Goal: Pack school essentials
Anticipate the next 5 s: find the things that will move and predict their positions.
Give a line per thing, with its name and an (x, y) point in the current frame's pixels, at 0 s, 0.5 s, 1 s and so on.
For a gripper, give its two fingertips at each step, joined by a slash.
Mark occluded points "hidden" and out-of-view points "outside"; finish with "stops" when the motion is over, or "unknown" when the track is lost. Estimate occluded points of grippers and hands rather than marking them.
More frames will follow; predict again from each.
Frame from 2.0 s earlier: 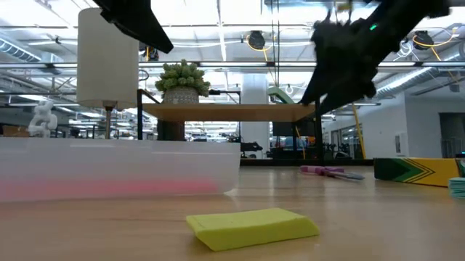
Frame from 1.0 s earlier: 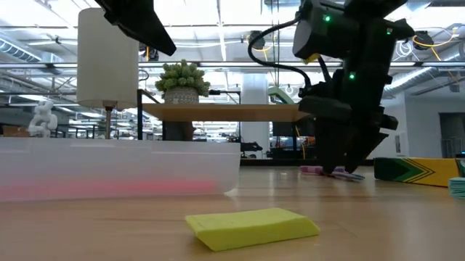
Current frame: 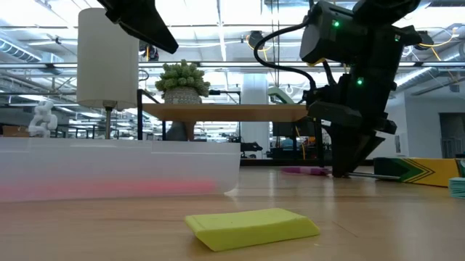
purple-handled scissors: (337, 173) (334, 173) (321, 167) (289, 137) (246, 91) (189, 66) (100, 85) (99, 121) hidden hidden hidden
robot's left gripper: (177, 52)/(179, 49) (177, 52)/(179, 50) (177, 52)/(178, 50) (160, 57)/(161, 56) (142, 50)/(143, 47) (137, 23)/(140, 17) (134, 18)/(136, 12) (134, 18)/(136, 12) (135, 18)/(136, 12) (134, 19)/(136, 12) (137, 15)/(138, 7)
robot's right gripper: (346, 170)/(352, 168) (343, 169)/(346, 168) (335, 161)/(337, 161) (316, 153)/(318, 153) (279, 105)/(279, 108) (222, 74)/(224, 79) (146, 85)/(150, 92) (167, 128)/(170, 131) (167, 134)/(173, 139) (197, 70)/(198, 83) (295, 61)/(292, 69)

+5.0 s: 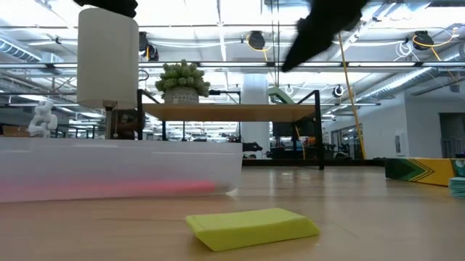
stack of teal paper notes: (461, 187) (461, 187) (461, 187) (461, 187) (461, 187) (459, 187) (453, 185) (448, 183) stops
robot's left gripper: (137, 15)/(138, 7) (165, 10)/(166, 0) (213, 41)/(213, 32) (216, 59)/(215, 51) (227, 69)/(228, 64) (233, 69)/(235, 64) (233, 68)/(235, 63) (233, 68)/(235, 64) (233, 68)/(235, 64) (236, 66)/(239, 61) (251, 42)/(256, 32)
robot's right gripper: (295, 61)/(292, 69) (380, 79)/(368, 90) (413, 109)/(392, 115) outside outside outside outside outside outside outside outside

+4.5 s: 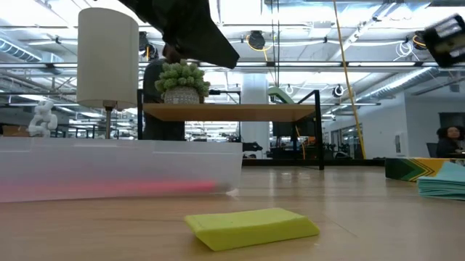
robot's left gripper: (236, 66)/(239, 61) (251, 42)/(256, 32) outside outside (280, 4)/outside (296, 21)/(324, 17) (304, 24)/(316, 22) (307, 25)/(311, 24) (273, 23)/(276, 22) (203, 66)/(204, 65) (97, 67)/(95, 63)
robot's right gripper: outside outside outside outside outside outside outside outside/(310, 2) (303, 18)/(305, 27) (304, 43)/(304, 48) (306, 54)/(305, 56)

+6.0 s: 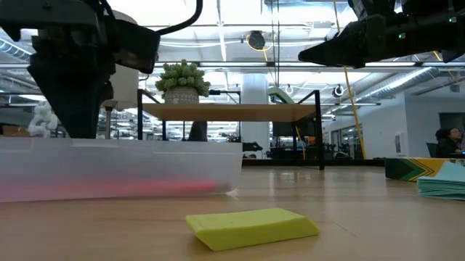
robot's left gripper: (88, 152)/(85, 151) (98, 151)/(95, 150) (77, 146)/(76, 146) (94, 137)/(94, 136) (141, 162)/(141, 162) (142, 158)/(142, 158) (154, 158)/(154, 158) (148, 175)/(148, 175) (133, 152)/(132, 151) (171, 129)/(171, 129) (202, 85)/(202, 85)
robot's right gripper: (306, 54)/(305, 56) (306, 54)/(305, 56) (306, 54)/(305, 56) (306, 55)/(305, 56) (306, 56)/(305, 57) (306, 56)/(305, 57) (306, 56)/(305, 57) (306, 57)/(305, 57) (306, 56)/(305, 56) (306, 55)/(305, 58) (331, 64)/(326, 79)

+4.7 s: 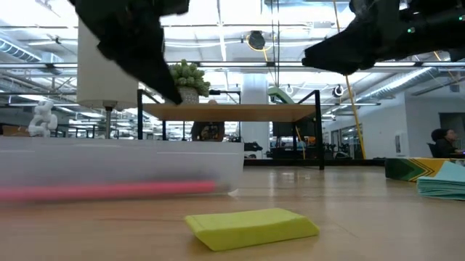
yellow eraser: (252, 228) (252, 228) (252, 228) (252, 228) (252, 228) (252, 228) (251, 227) (243, 152) (229, 30) (199, 24) (180, 65)
robot's left gripper: (181, 105)/(181, 104) (208, 66)/(208, 66) (178, 12)/(177, 11) outside outside outside outside outside (179, 2)/(178, 1) (174, 5)/(174, 5) (177, 34)/(177, 34)
robot's right gripper: (310, 53)/(308, 60) (352, 60)/(342, 79) (355, 46)/(329, 71) (341, 102)/(288, 125) (330, 215)/(270, 196) (304, 235)/(272, 217) (299, 235)/(281, 224) (296, 175)/(279, 172) (250, 20)/(241, 31) (206, 27)/(206, 33) (194, 67)/(195, 72)

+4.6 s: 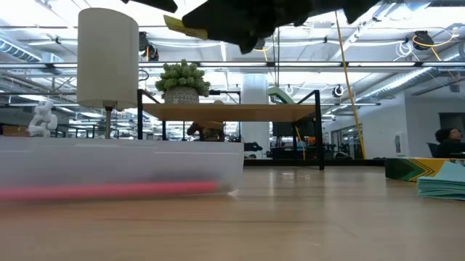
yellow eraser: (193, 28) (177, 75) (171, 116) (177, 130) hidden hidden hidden hidden hidden hidden hidden
robot's left gripper: (177, 10)/(178, 10) (173, 38)/(173, 38) (165, 20)/(165, 19) (165, 20)/(164, 20) (165, 20)/(164, 20) (165, 20)/(165, 20) (168, 14)/(168, 14) (190, 27)/(190, 26) (276, 15)/(276, 14) (385, 21)/(386, 20) (444, 59)/(446, 58)
robot's right gripper: (203, 32)/(203, 38) (192, 75)/(194, 79) (190, 115)/(192, 118) (197, 126)/(197, 128) (199, 129)/(200, 133) (215, 109)/(214, 117) (290, 86)/(278, 95) (434, 62)/(396, 73) outside outside outside

